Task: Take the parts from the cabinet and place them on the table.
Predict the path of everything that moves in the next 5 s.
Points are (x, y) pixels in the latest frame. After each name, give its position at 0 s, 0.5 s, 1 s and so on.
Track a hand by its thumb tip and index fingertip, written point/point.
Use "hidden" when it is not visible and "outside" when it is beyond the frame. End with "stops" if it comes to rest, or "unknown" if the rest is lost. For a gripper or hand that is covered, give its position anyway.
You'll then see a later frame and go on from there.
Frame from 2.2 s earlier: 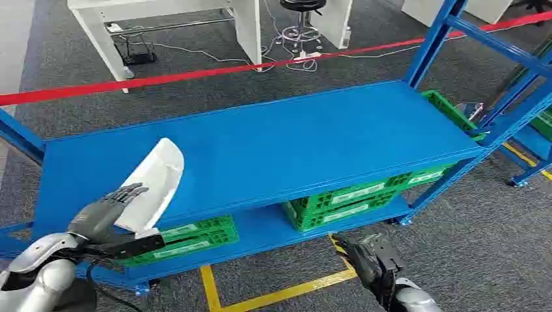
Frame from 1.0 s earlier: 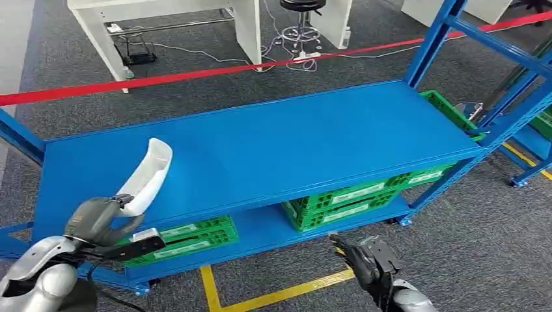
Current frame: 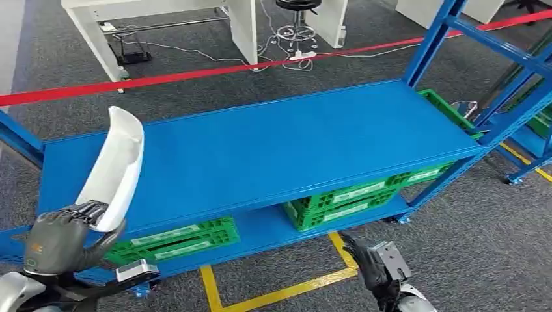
white curved plastic cover: (114, 170) (104, 170) (89, 171) (69, 171) (69, 172) (78, 180) (70, 185) (79, 182) (102, 179) (117, 180) (127, 183)
left robot hand: (123, 221)/(108, 206) (115, 224)/(98, 209) (102, 226)/(80, 212) (85, 224)/(54, 211) (83, 223)/(46, 209) (87, 226)/(47, 213) (78, 229)/(36, 219) (85, 227)/(43, 217) (105, 225)/(65, 213) (118, 225)/(80, 211) (125, 228)/(89, 212)
right robot hand: (386, 243)/(341, 233) (391, 243)/(349, 228) (403, 246)/(359, 228) (422, 255)/(374, 234) (435, 262)/(386, 239) (437, 263)/(388, 239) (430, 260)/(385, 238) (434, 265)/(388, 242) (450, 270)/(401, 245) stops

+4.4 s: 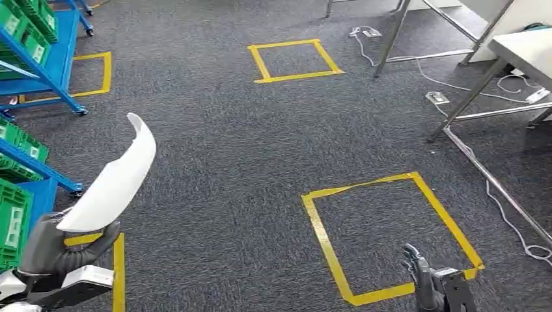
white curved plastic cover: (116, 179) (125, 182) (134, 185) (139, 186) (142, 185) (141, 185) (138, 185) (136, 184) (136, 185) stops
left robot hand: (116, 224)/(78, 211) (124, 227)/(87, 212) (131, 230)/(97, 212) (135, 230)/(103, 211) (137, 229)/(107, 209) (137, 230)/(106, 210) (134, 230)/(103, 210) (132, 230)/(100, 210) (131, 230)/(101, 210) stops
right robot hand: (456, 271)/(405, 245) (454, 269)/(404, 244) (451, 267)/(402, 243) (447, 269)/(396, 245) (447, 270)/(395, 244) (448, 269)/(395, 244) (450, 269)/(396, 244) (450, 270)/(395, 244) (448, 270)/(393, 245) (447, 269)/(392, 244) (444, 267)/(388, 243)

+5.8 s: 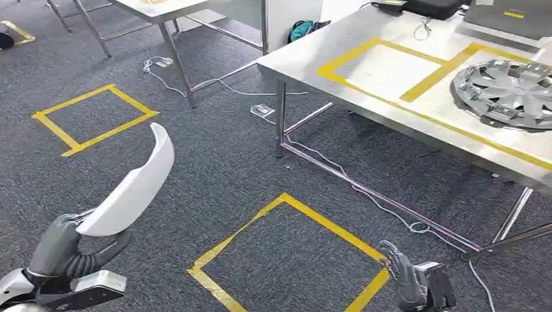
white curved plastic cover: (132, 188) (133, 189) (134, 189) (133, 189) (131, 189) (131, 188) (125, 186) (106, 180) (83, 173) (68, 173) (66, 173)
left robot hand: (126, 234)/(97, 212) (128, 234)/(99, 213) (131, 234)/(100, 213) (131, 233)/(100, 214) (130, 231)/(98, 214) (131, 230)/(97, 213) (126, 228)/(91, 211) (114, 225)/(74, 212) (96, 218)/(52, 209) (84, 215)/(38, 208) (81, 215)/(36, 209)
right robot hand: (439, 265)/(382, 241) (441, 266)/(385, 243) (443, 267)/(387, 245) (442, 267)/(386, 244) (440, 264)/(381, 242) (440, 262)/(386, 241) (437, 264)/(391, 248) (435, 271)/(399, 262) (417, 291)/(389, 289) outside outside

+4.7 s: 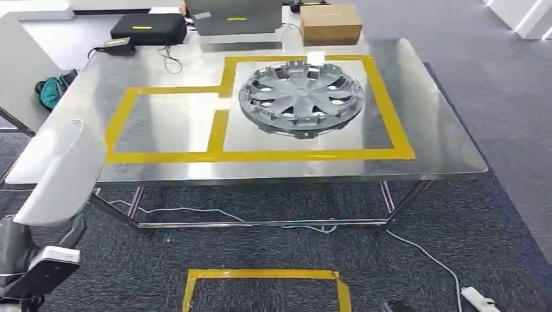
white curved plastic cover: (66, 175) (68, 173) (74, 172) (78, 168) (81, 167) (84, 169) (83, 170) (70, 174) (70, 175) (94, 171) (107, 175)
left robot hand: (82, 216)/(36, 209) (83, 214)/(38, 207) (89, 211)/(43, 203) (92, 206)/(48, 199) (94, 203)/(52, 196) (95, 204)/(55, 196) (94, 204)/(56, 196) (82, 206)/(45, 199) (81, 206)/(46, 199) (103, 203)/(69, 193) (113, 207)/(82, 195)

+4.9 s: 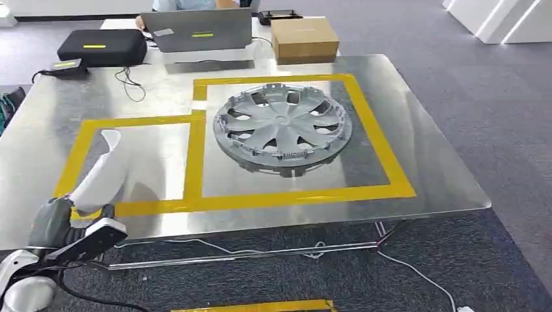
white curved plastic cover: (102, 175) (128, 176) (131, 175) (122, 173) (129, 173) (135, 174) (135, 165) (134, 155) (140, 138) (149, 120) (157, 103)
left robot hand: (110, 207)/(78, 195) (129, 209)/(99, 196) (135, 208)/(115, 194) (134, 208)/(126, 188) (138, 212)/(128, 183) (142, 217)/(130, 177) outside outside outside outside outside

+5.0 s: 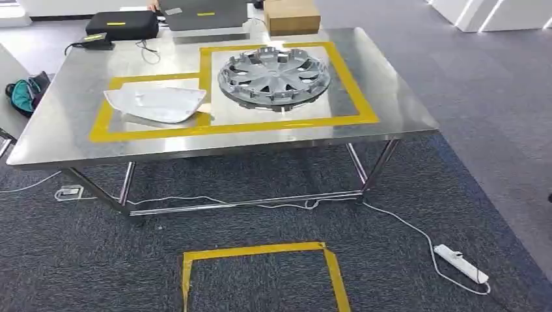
white curved plastic cover: (157, 103) (171, 89) (184, 76) (226, 61) (298, 61) (354, 60) (420, 70) (490, 84) hidden hidden hidden

